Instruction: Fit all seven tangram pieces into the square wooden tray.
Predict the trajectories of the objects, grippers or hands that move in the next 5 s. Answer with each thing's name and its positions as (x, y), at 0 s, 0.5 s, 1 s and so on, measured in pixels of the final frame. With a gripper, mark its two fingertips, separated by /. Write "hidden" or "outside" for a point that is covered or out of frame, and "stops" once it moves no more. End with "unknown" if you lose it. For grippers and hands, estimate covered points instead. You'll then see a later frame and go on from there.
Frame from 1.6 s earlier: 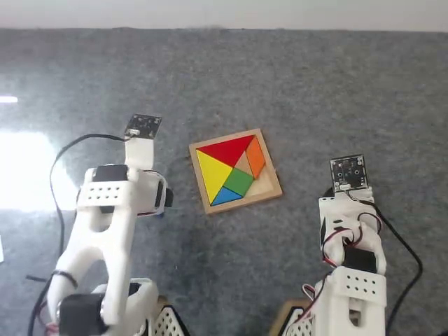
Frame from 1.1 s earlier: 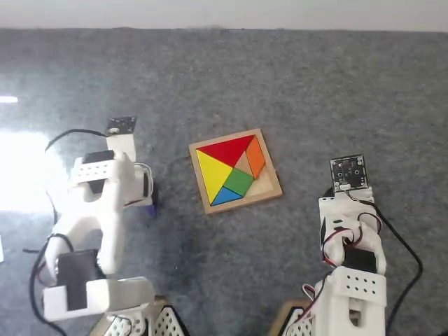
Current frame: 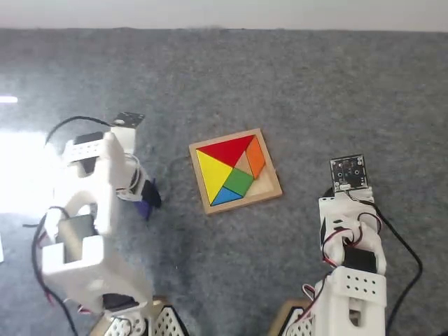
purple triangle tangram piece: (143, 202) (145, 201) (145, 199) (194, 185) (233, 173) (243, 168) (252, 163) (257, 158) (252, 165) stops
left gripper: (135, 199)/(159, 207) (136, 198)/(158, 206) (137, 195)/(157, 202) (186, 180)/(205, 190) (226, 167)/(244, 178) (234, 162)/(254, 167) (242, 157)/(264, 157) (246, 152)/(269, 148) (242, 145)/(267, 139) (244, 139)/(267, 143) (241, 138)/(255, 144)

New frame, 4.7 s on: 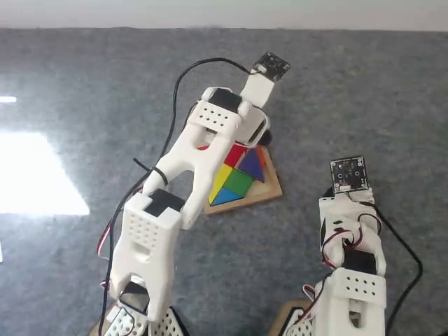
purple triangle tangram piece: (252, 165) (251, 165) (250, 168) (249, 170) (249, 170) (249, 169) (249, 169) (248, 171) (248, 174) (253, 180) (257, 182)
left gripper: (245, 136)/(267, 145) (238, 139)/(247, 144) (233, 148)/(241, 153) (229, 155)/(237, 160) (230, 152)/(238, 157) (219, 148)/(227, 153) (219, 144)/(227, 149) (225, 154)/(233, 158) (226, 167)/(234, 172) (230, 179)/(238, 184) (234, 171)/(242, 176)

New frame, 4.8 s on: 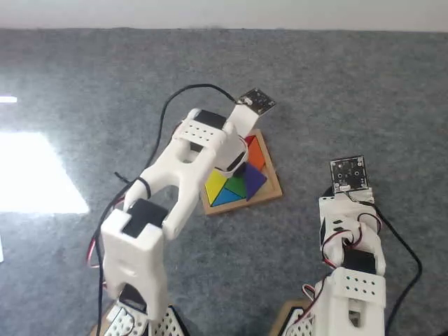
purple triangle tangram piece: (253, 181) (262, 184) stops
left gripper: (230, 171)/(238, 176) (239, 170)/(247, 175) (246, 175)/(254, 180) (252, 176)/(261, 181) (254, 160)/(266, 166) (226, 147)/(244, 155) (192, 159)/(215, 166) (189, 190)/(211, 199) (179, 204)/(198, 213) (167, 203)/(185, 210) (157, 202)/(175, 207)
right gripper: (340, 186)/(333, 187) (340, 186)/(333, 187) (340, 186)/(333, 187) (340, 186)/(333, 187) (340, 186)/(333, 187) (340, 186)/(332, 188) (337, 186)/(330, 187) (334, 194)/(327, 196) (336, 201)/(328, 201) stops

